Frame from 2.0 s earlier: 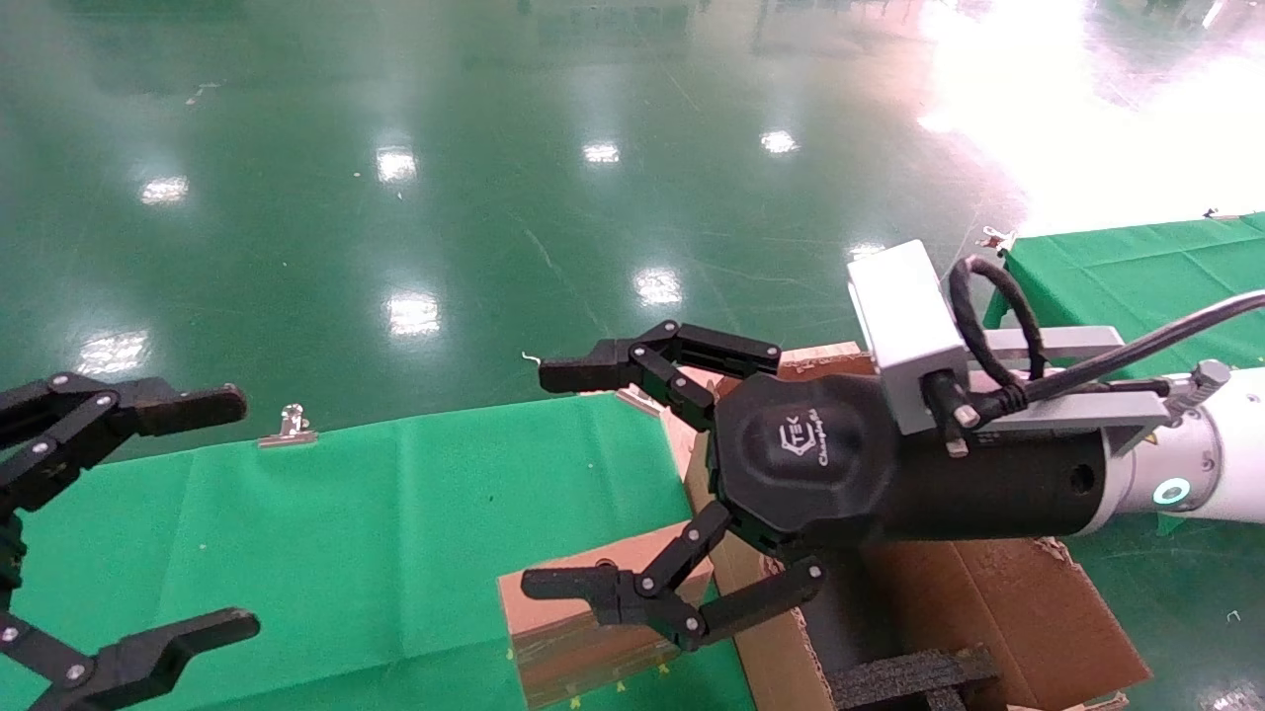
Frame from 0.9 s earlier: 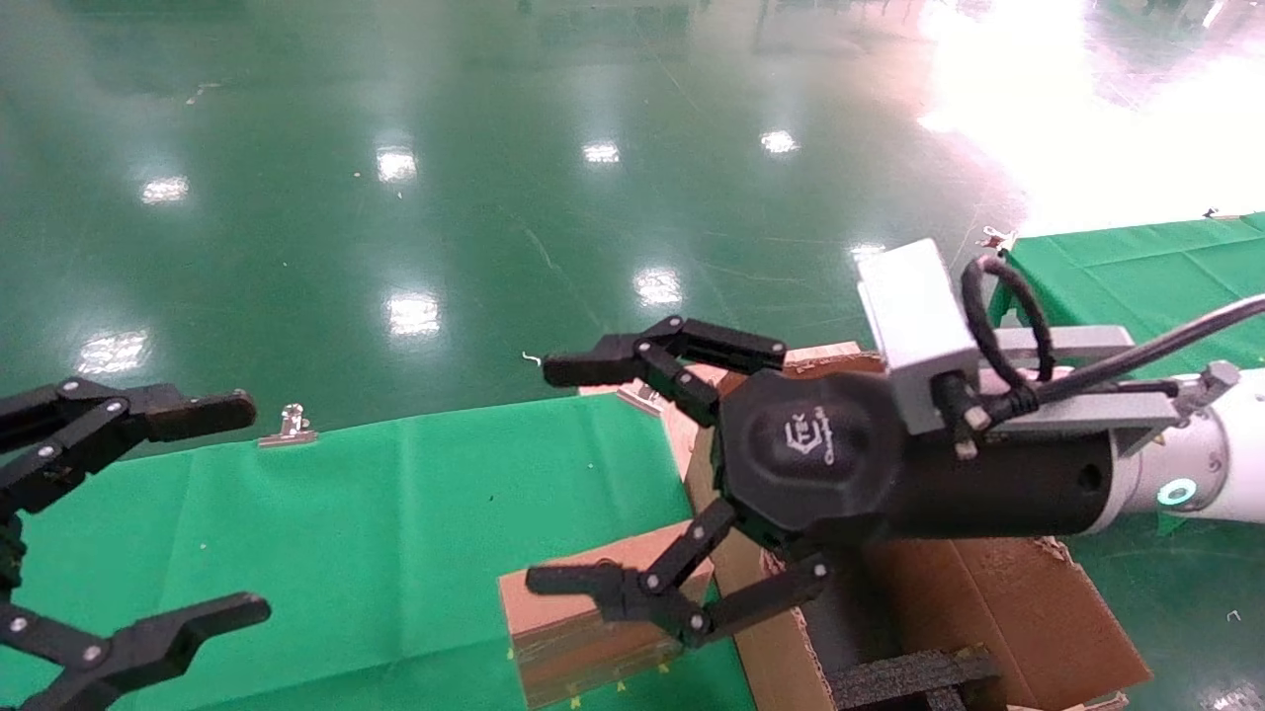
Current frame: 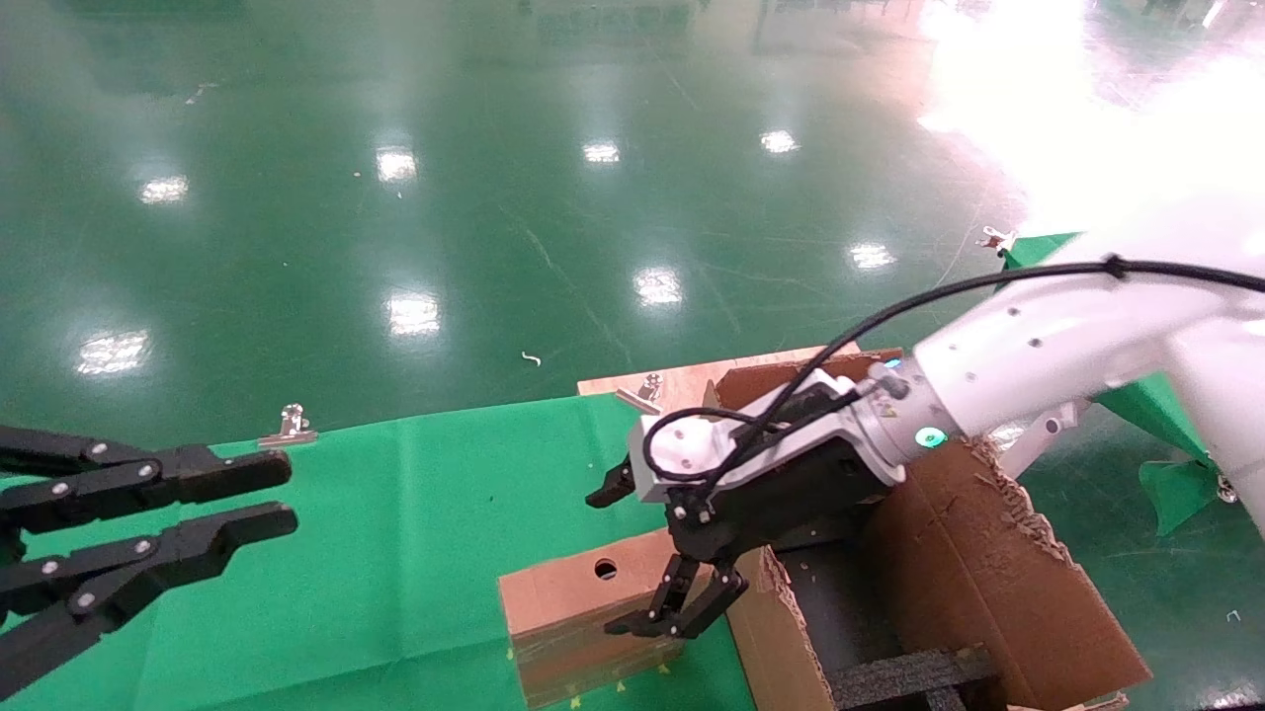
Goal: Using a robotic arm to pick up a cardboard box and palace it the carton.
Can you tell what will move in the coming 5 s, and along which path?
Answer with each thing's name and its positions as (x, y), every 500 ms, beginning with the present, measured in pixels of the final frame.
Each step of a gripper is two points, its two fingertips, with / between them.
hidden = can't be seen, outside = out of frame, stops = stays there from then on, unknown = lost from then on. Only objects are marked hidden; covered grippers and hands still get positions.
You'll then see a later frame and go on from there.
small cardboard box with hole: (603, 612) (603, 612) (603, 612) (605, 615) (607, 618) (619, 556) (645, 395) (711, 280) (899, 357) (936, 440) (942, 442)
robot's left gripper: (135, 570)/(132, 508) (138, 544)/(138, 530) (138, 546)/(137, 528) (133, 576)/(130, 502) (106, 630)/(103, 468) (83, 662)/(82, 453) stops
robot's right gripper: (612, 616)/(597, 516) (657, 619)/(626, 533) (662, 623)/(627, 539) (658, 619)/(627, 545) (648, 607)/(629, 562) (623, 534)/(615, 507) (639, 310)/(638, 282) (770, 253)/(771, 227) (952, 345)/(956, 321) (982, 424)/(985, 399) (992, 433)/(1001, 414)

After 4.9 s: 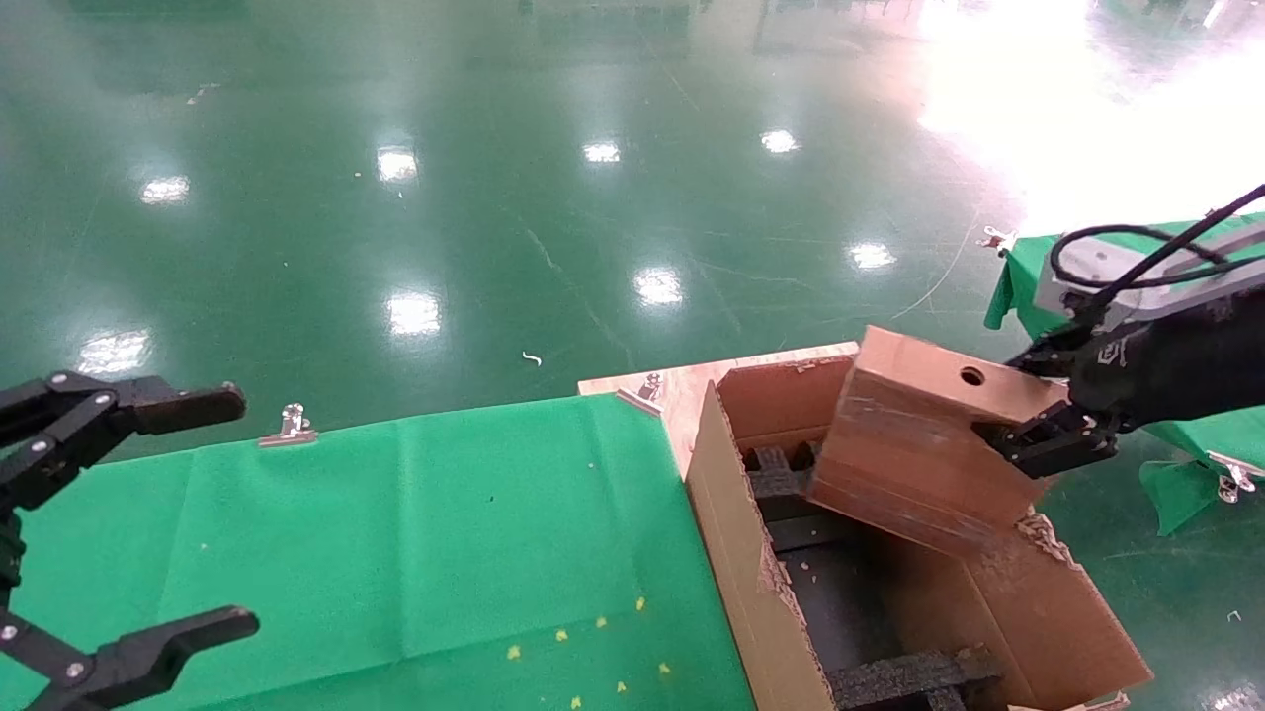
small cardboard box with hole: (935, 438) (968, 455) (989, 467) (986, 475) (974, 487) (958, 501) (944, 517) (940, 542) (937, 561) (935, 577) (931, 573)
robot's right gripper: (988, 429)/(995, 408) (1008, 439)/(1024, 428) (1011, 439)/(1028, 433) (1012, 449)/(1031, 446) (999, 462)/(1017, 459) (981, 476)/(998, 472) (957, 497)/(973, 493) (947, 536)/(963, 533) (942, 566)/(958, 563) (935, 583)/(951, 580) (932, 580)/(948, 576)

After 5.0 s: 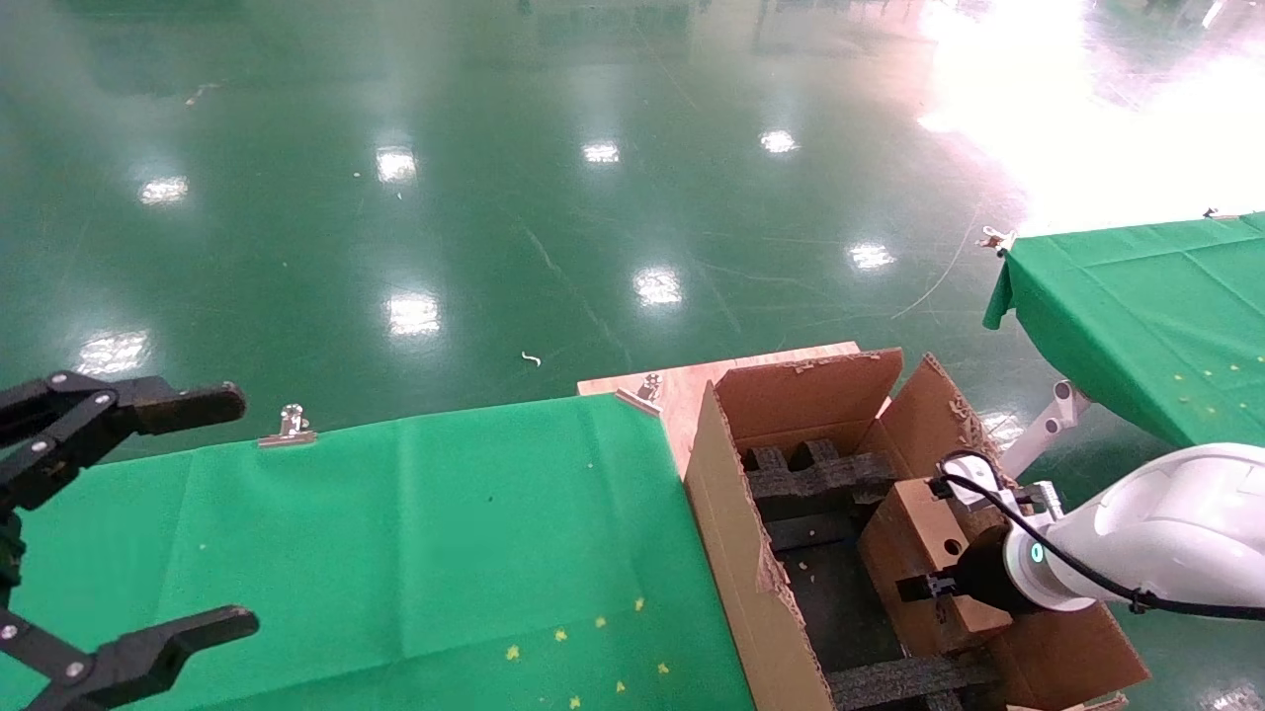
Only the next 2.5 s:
small cardboard box with hole: (931, 573) (923, 570) (901, 577) stops
robot's right gripper: (932, 580)/(948, 576) (930, 571)/(958, 565) (897, 482)/(949, 470) (796, 306)/(862, 293) (759, 300)/(826, 286) (683, 378)/(742, 351)

